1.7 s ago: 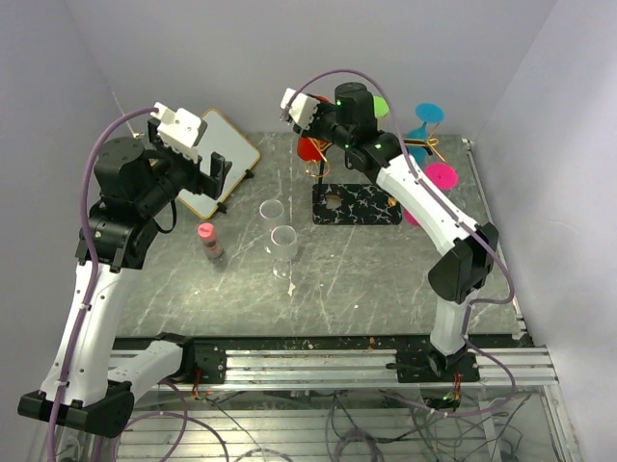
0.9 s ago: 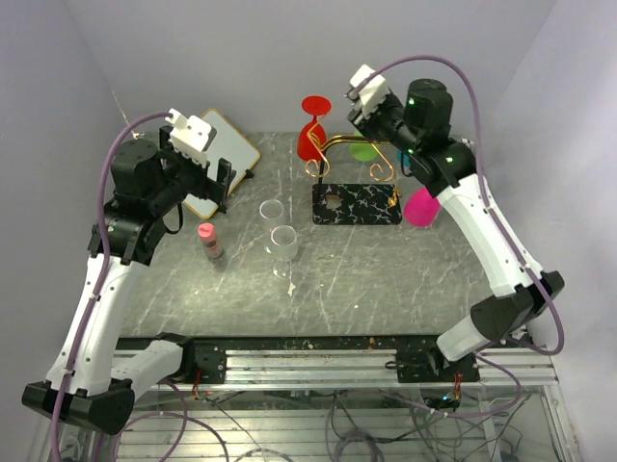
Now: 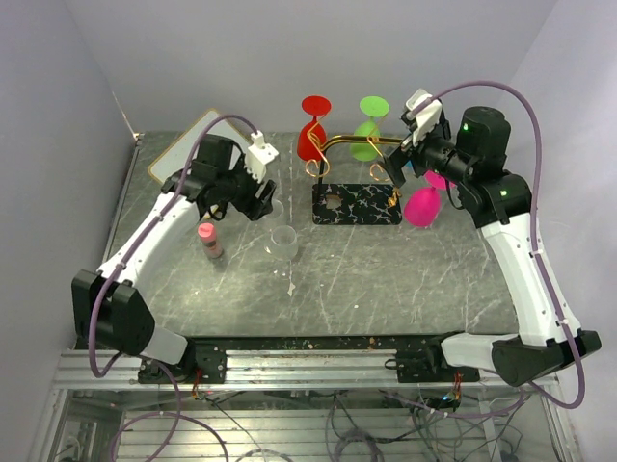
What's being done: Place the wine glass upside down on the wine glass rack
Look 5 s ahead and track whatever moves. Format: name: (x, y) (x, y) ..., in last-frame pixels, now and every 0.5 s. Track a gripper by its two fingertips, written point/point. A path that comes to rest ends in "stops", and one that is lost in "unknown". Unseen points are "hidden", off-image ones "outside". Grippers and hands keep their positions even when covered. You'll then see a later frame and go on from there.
clear wine glass: (273, 223) (273, 223) (273, 223) (267, 212) (251, 182) (246, 150) (266, 140) (275, 135) (275, 137) (286, 138) (319, 146)
robot's left gripper: (258, 193)/(274, 211) (267, 198)/(276, 209) (271, 203)/(275, 207) (263, 200)/(263, 200) (223, 169)/(224, 170) (223, 134)/(224, 134) (247, 121)/(248, 122) (249, 121)/(250, 122) (250, 124)/(251, 125) (247, 128)/(255, 135) (230, 122)/(252, 141)
robot's right gripper: (378, 159)/(409, 128) (376, 166)/(405, 135) (376, 168)/(404, 138) (378, 167)/(407, 137) (390, 159)/(420, 135) (390, 143)/(419, 121) (343, 141)/(358, 127) (316, 150)/(327, 142) (312, 149)/(314, 147) (326, 133)/(327, 132) (364, 120)/(365, 119)

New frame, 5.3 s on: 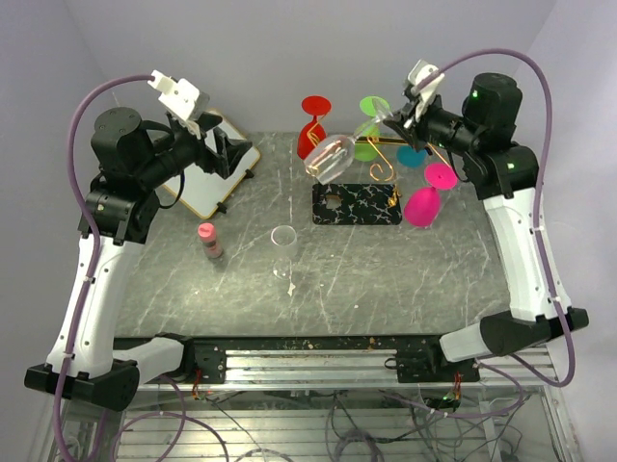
clear wine glass: (340, 151) (354, 188) (350, 186) (349, 181) (358, 177) (364, 182) (370, 189) (376, 196) (373, 205) (366, 206) (364, 204)
robot's right gripper: (385, 119)/(386, 117) (386, 149)/(387, 147) (367, 158)/(368, 156) (376, 144)/(377, 142) (386, 143)/(387, 141) (390, 147)/(391, 145) (394, 154)/(395, 152) (398, 162)/(399, 160) (392, 173)/(392, 171) (382, 171)/(382, 170) (374, 174)/(375, 170)

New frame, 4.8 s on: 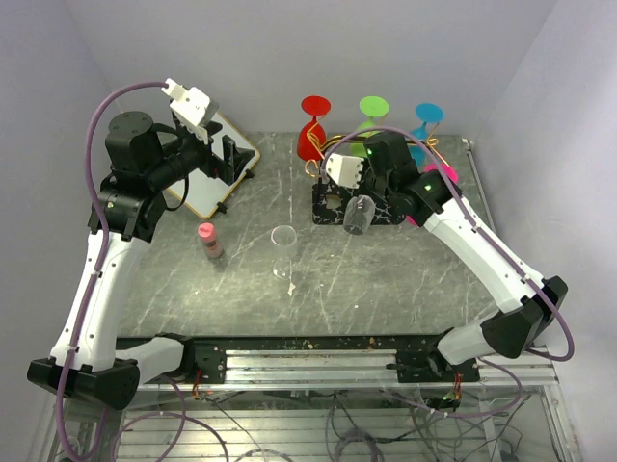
clear wine glass: (362, 206) (366, 201) (368, 195) stops
clear wine glass: (283, 250) (283, 250) (283, 250) (283, 250) (283, 250) (283, 250) (282, 250) (278, 249) (274, 226) (278, 176) (281, 148)
robot's left gripper: (223, 127)/(254, 151) (223, 127)/(254, 152) (226, 133)/(255, 158) (258, 180)/(274, 211) (277, 208)/(285, 233) (284, 219)/(289, 235) (286, 230)/(287, 231) (280, 235)/(280, 236) (264, 207)/(264, 207) (256, 156)/(256, 156) (254, 132)/(254, 132)
robot's right gripper: (378, 172)/(378, 169) (367, 177)/(368, 173) (363, 185)/(365, 174) (345, 192)/(349, 165) (347, 191)/(352, 162) (361, 193)/(369, 163) (363, 194)/(371, 164) (368, 189)/(377, 159) (352, 188)/(361, 158) (340, 167)/(350, 141) (329, 158)/(339, 144)

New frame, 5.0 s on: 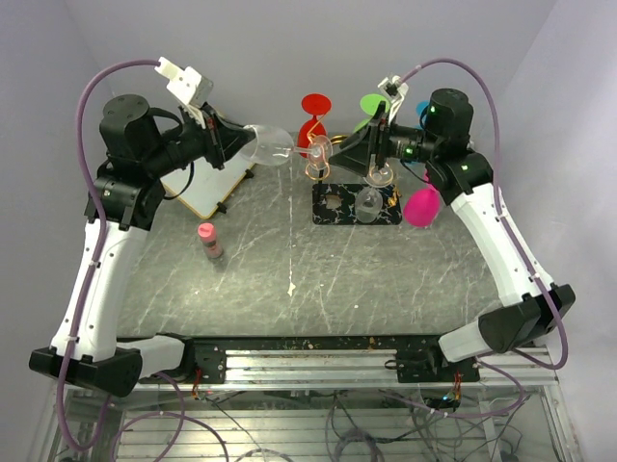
clear wine glass: (281, 147) (281, 145) (280, 143) (283, 145) (300, 142) (323, 135) (325, 141) (299, 190) (284, 207) (281, 198) (288, 193)
robot's left gripper: (254, 132)/(254, 132) (254, 130)/(254, 130) (254, 129)/(255, 129) (258, 133)/(258, 133) (255, 133)/(267, 146) (235, 125)/(262, 150) (201, 116)/(238, 132) (189, 114)/(228, 127) (184, 113)/(224, 126) stops
robot's right gripper: (330, 158)/(339, 144) (323, 159)/(328, 154) (319, 155)/(322, 152) (321, 152)/(322, 151) (337, 143)/(338, 143) (365, 133)/(366, 132) (375, 121)/(376, 120) (332, 157)/(333, 155) (308, 171)/(308, 168) (301, 159)/(302, 158) (309, 148)/(310, 146)

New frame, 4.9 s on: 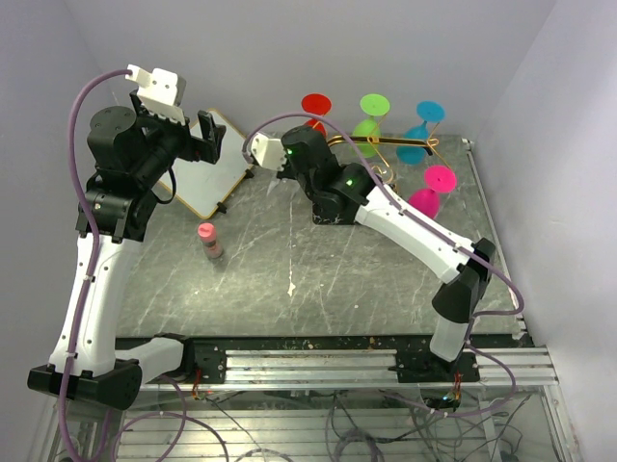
clear wine glass: (287, 193) (291, 193) (297, 193) (301, 193) (307, 194) (312, 196) (316, 199) (312, 205) (308, 205) stops
robot's right gripper: (308, 150)/(308, 148) (314, 147)/(315, 145) (318, 150)/(318, 148) (322, 153)/(322, 151) (328, 153)/(328, 152) (332, 157)/(332, 155) (333, 163)/(333, 161) (326, 172)/(326, 170) (321, 170)/(322, 168) stops

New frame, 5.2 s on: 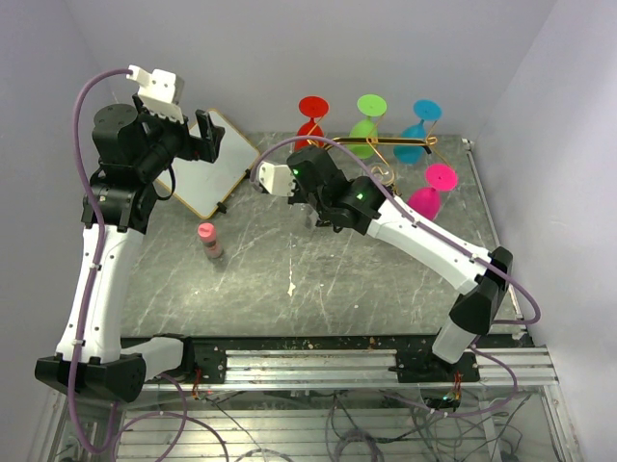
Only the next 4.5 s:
robot's left gripper: (186, 117)/(224, 128) (186, 118)/(224, 129) (186, 120)/(224, 131) (186, 121)/(224, 132) (187, 121)/(224, 133) (188, 121)/(225, 133) (189, 123)/(225, 135) (193, 128)/(229, 141) (191, 131)/(227, 146) (160, 126)/(203, 134)
robot's right gripper: (316, 175)/(316, 171) (313, 176)/(314, 172) (311, 179)/(312, 174) (308, 182)/(309, 175) (304, 186)/(306, 176) (300, 198)/(304, 173) (290, 199)/(296, 167) (336, 155)/(356, 127) (403, 112)/(448, 102) (430, 110)/(479, 104)

